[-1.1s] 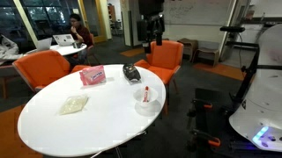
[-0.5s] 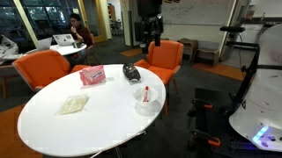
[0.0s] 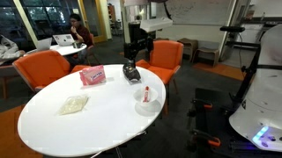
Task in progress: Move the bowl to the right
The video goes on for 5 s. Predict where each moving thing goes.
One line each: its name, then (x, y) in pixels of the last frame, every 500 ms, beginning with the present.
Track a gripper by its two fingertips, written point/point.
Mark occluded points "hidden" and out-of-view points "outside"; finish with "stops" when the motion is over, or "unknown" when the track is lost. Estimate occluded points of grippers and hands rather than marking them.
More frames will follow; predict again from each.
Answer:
white bowl: (146, 97) (146, 97) (146, 97) (146, 97) (146, 95) (147, 89) (151, 84) (155, 81) (154, 82) (152, 84) (152, 85)
red and white marker: (146, 94) (146, 94) (146, 94) (146, 94) (142, 92) (146, 85) (151, 81) (154, 79) (153, 80) (152, 81) (151, 82)
gripper: (146, 60)/(134, 66) (148, 80)/(136, 89) (143, 91)/(132, 101) (139, 99)/(134, 105) (137, 99)/(136, 100) (139, 91)/(138, 92) (144, 85)/(143, 86) (147, 83)/(146, 84) (145, 82)/(144, 83) (143, 85)/(142, 86) (144, 85)/(141, 87)

